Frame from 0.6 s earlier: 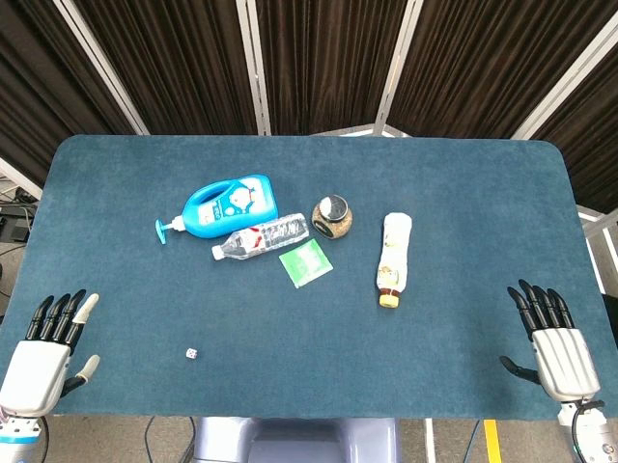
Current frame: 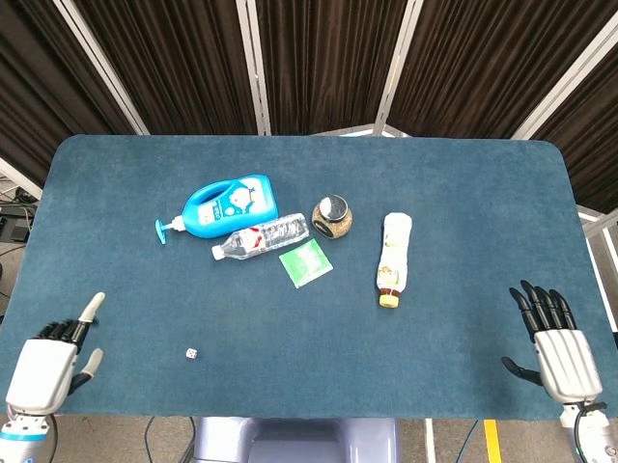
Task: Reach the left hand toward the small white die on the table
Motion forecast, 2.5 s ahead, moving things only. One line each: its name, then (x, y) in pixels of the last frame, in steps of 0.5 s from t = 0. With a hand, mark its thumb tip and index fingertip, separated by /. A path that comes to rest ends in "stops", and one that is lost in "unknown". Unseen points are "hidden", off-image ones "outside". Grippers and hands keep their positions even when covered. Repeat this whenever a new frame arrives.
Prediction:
left robot hand: (99, 351)/(100, 295) (144, 379)/(167, 336) (160, 394)/(187, 353) (160, 399)/(189, 358) (156, 408)/(187, 365) (109, 367)/(114, 311)

